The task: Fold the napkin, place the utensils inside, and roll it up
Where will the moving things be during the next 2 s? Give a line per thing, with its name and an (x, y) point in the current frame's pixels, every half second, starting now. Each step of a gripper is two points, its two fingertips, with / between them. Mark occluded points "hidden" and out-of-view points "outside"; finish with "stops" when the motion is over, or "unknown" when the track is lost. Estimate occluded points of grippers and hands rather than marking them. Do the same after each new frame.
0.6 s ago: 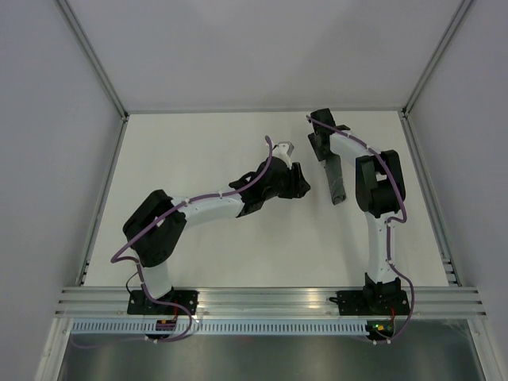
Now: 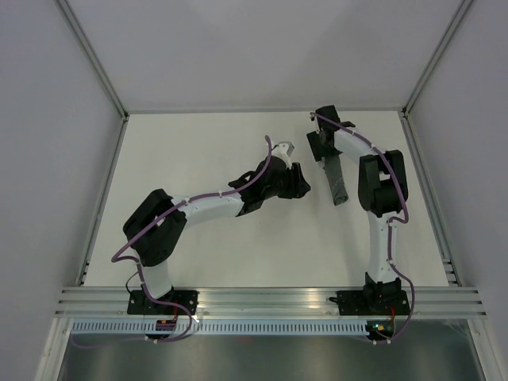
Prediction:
robot's left gripper: (298, 187)/(309, 188) (300, 188)/(311, 189) (295, 187)/(306, 188) (269, 179)/(281, 182) (252, 178)/(266, 181)
robot's right gripper: (322, 159)/(338, 153) (322, 158)/(339, 153) (324, 137)/(343, 133) (362, 144)/(387, 141) (364, 162)/(389, 159)

